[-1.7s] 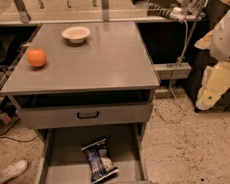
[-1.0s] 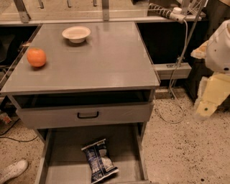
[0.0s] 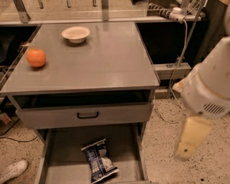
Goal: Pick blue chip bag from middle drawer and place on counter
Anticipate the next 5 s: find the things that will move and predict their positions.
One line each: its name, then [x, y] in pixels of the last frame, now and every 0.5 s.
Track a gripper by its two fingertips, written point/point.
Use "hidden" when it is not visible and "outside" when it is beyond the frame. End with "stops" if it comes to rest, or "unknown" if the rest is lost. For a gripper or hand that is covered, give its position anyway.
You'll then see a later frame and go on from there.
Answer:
robot gripper with yellow fingers: [180, 158]/[173, 88] [161, 171]/[160, 111] [143, 183]/[148, 134] outside outside outside outside outside outside outside outside

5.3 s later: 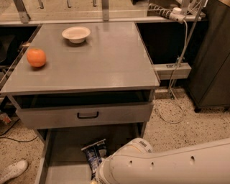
robot gripper with yellow fingers: [83, 183]/[110, 165] [81, 183]/[110, 158] [86, 181]/[114, 152] [85, 175]/[113, 147] [84, 168]/[112, 143] [83, 164]/[111, 140] [82, 164]/[111, 140] [84, 166]/[112, 144] [84, 169]/[112, 148] [82, 174]/[112, 155] [85, 173]/[106, 160]

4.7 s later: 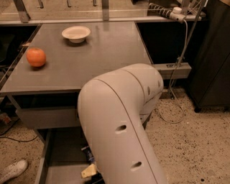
blue chip bag: [100, 161] [96, 160] [96, 160] [98, 159] [103, 159] [108, 160] [111, 159] [112, 158] [116, 157] [122, 156] [129, 155]
robot gripper with yellow fingers: [82, 175]/[112, 157] [87, 172]/[103, 161] [91, 169]/[97, 164] [93, 166]/[98, 163] [97, 167]/[102, 164] [103, 169]/[108, 166] [107, 169]/[111, 166] [108, 168]/[112, 165] [112, 167]/[117, 164] [119, 165]/[123, 162] [125, 163]/[130, 160]

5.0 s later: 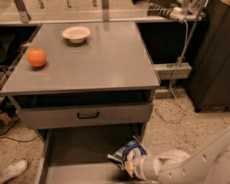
blue chip bag: [129, 155] [128, 150] [127, 146] [127, 144] [123, 139] [115, 130] [110, 123] [109, 116] [113, 102] [113, 89] [110, 81]
robot gripper with yellow fingers: [125, 163]/[130, 160] [124, 161]/[129, 158] [123, 158]/[128, 156] [123, 156]/[127, 153] [120, 153]/[124, 151] [111, 145]/[116, 142] [107, 141]/[112, 137] [106, 134]/[112, 131] [109, 123]/[115, 119] [108, 111]/[114, 107] [105, 102]/[111, 98]

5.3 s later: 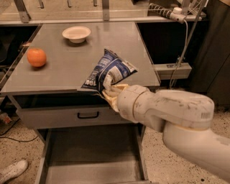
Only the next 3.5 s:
blue chip bag: [107, 73] [104, 69] [101, 66] [97, 63] [97, 62] [96, 63] [94, 65] [93, 65]
robot gripper with yellow fingers: [103, 92]/[108, 88] [101, 84]/[106, 81] [98, 79]/[103, 75] [94, 74]/[99, 71] [95, 73]/[100, 70] [94, 74]/[101, 70] [91, 78]/[103, 68] [82, 92]/[118, 59]

